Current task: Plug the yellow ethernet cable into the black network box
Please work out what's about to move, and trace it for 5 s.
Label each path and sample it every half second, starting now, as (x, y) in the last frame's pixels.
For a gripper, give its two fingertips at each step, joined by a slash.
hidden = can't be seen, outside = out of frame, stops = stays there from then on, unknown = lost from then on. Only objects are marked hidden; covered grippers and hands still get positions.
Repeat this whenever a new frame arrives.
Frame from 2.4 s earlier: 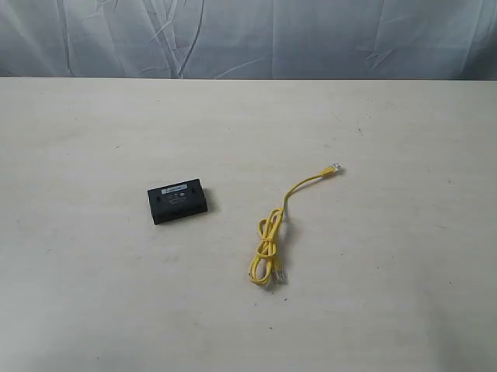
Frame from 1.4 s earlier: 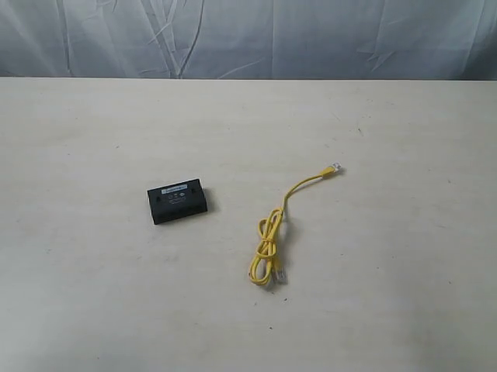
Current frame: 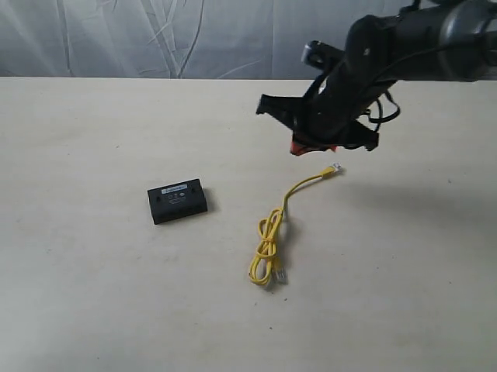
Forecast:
yellow ethernet cable: (276, 232) (276, 232) (299, 244) (327, 242) (328, 241) (328, 240) (328, 240) (334, 246) (334, 246) (344, 243) (351, 233)
robot's right gripper: (290, 153)/(290, 153) (255, 232)/(255, 232) (290, 257)/(290, 257) (307, 228)/(307, 228) (292, 154)/(293, 154) (286, 155)/(301, 155) (285, 164)/(306, 163) (284, 170)/(284, 170) (280, 174)/(300, 172) (273, 191)/(290, 189) (284, 185)/(286, 184)

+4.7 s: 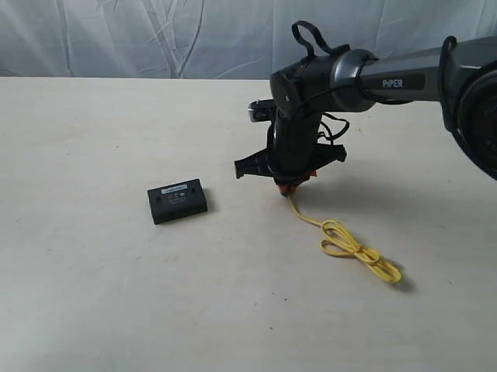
yellow ethernet cable: (348, 243) (353, 227) (353, 220) (346, 227) (338, 234) (332, 236) (325, 239) (319, 252) (311, 253) (315, 245) (318, 240)
robot's left gripper: outside outside outside outside outside outside outside (63, 128)/(63, 128) (152, 158)/(152, 158) (170, 178)/(170, 178) (169, 190)/(169, 190)
robot's right gripper: (286, 191)/(288, 191) (285, 181)/(286, 180) (248, 193)/(250, 192) (237, 214)/(239, 213) (246, 222)/(247, 221) (240, 222)/(242, 221) (232, 227)/(234, 226) (225, 250)/(227, 249) (212, 248)/(214, 246) (222, 237)/(223, 236) (233, 248)/(234, 246)

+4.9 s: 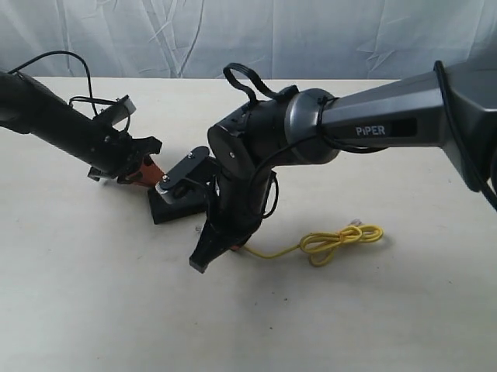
yellow ethernet cable: (319, 240) (314, 239) (304, 236) (304, 233) (309, 231) (312, 231) (306, 230) stops
robot's left gripper: (169, 188)/(170, 188) (168, 195)/(168, 195) (168, 196)/(168, 195) (165, 202)/(166, 202) (163, 205)/(163, 204) (162, 200)/(162, 200) (165, 196)/(166, 196) (171, 199)/(171, 199) (168, 197)/(169, 197) (92, 109)/(93, 109) outside
robot's right gripper: (232, 246)/(233, 244) (225, 244)/(226, 242) (208, 240)/(209, 238) (213, 240)/(214, 238) (220, 238)/(221, 236) (228, 244)/(229, 242) (218, 233)/(219, 231) (213, 234)/(214, 232) (200, 240)/(219, 220) (289, 158)/(290, 158) (377, 83)/(377, 83)

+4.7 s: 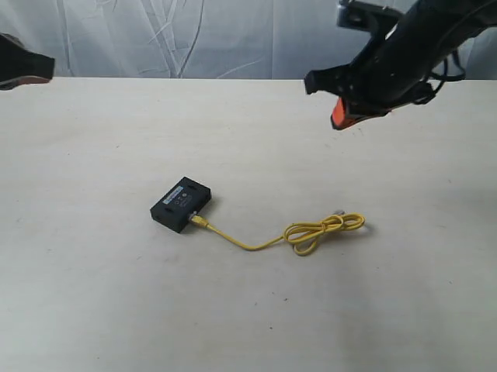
robot's left gripper: (53, 75)/(53, 75) outside outside outside outside outside outside stops
robot's right gripper: (333, 125)/(333, 125) (398, 69)/(398, 69) (403, 67)/(403, 67) (403, 67)/(403, 67) (402, 68)/(403, 68) (402, 68)/(402, 68) (402, 68)/(402, 68) (402, 68)/(402, 68) (417, 72)/(418, 72) outside outside

